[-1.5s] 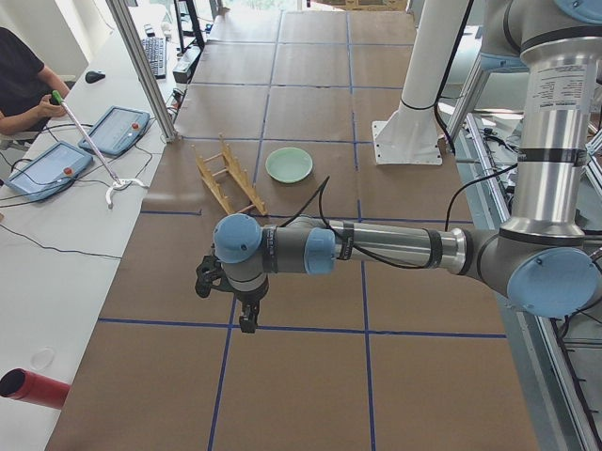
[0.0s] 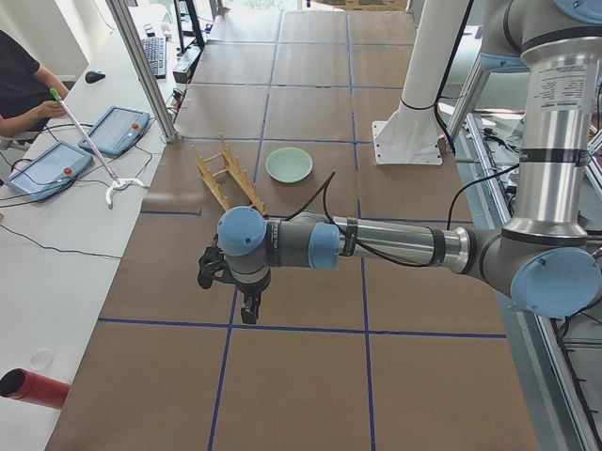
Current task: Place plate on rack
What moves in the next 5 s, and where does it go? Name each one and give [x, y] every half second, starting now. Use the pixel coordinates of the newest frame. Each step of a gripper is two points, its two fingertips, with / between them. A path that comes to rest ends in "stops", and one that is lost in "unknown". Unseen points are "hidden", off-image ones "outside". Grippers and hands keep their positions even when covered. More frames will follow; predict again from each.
light green plate: [289, 164] [289, 164] [289, 164] [289, 164] [289, 164] [289, 164] [289, 164] [287, 163] [285, 162] [276, 155] [254, 138]
black robot gripper: [248, 323]/[251, 319] [260, 259]/[262, 255] [272, 194]/[274, 191] [279, 169]/[280, 166] [285, 152]/[286, 150] [284, 155]/[285, 151] [283, 158]/[284, 154] [281, 154]/[282, 150] [278, 150]/[279, 146] [269, 142]/[270, 138] [247, 126]/[249, 122]

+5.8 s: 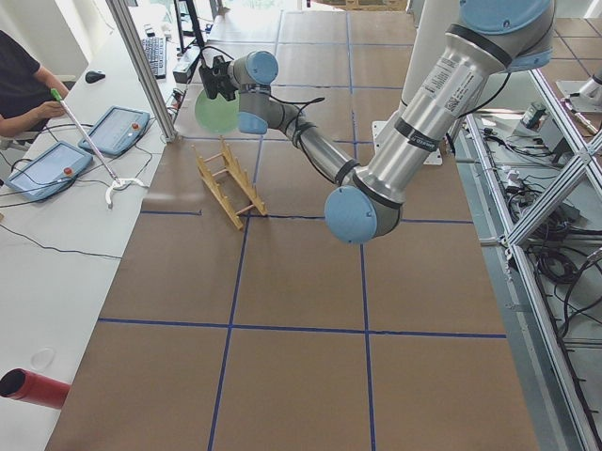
light green plate: [217, 111] [206, 120] [205, 128] [207, 135] [209, 143] [209, 147] [208, 148] hidden hidden hidden [211, 146]
black robot gripper: [212, 99]/[214, 95] [204, 115]/[207, 110] [203, 125]/[206, 120] [204, 132]/[207, 127] [206, 139]/[208, 135] [205, 141]/[209, 137] [204, 138]/[207, 133] [199, 171]/[202, 167] [194, 217]/[195, 212] [208, 277]/[212, 272] [224, 339]/[232, 333]

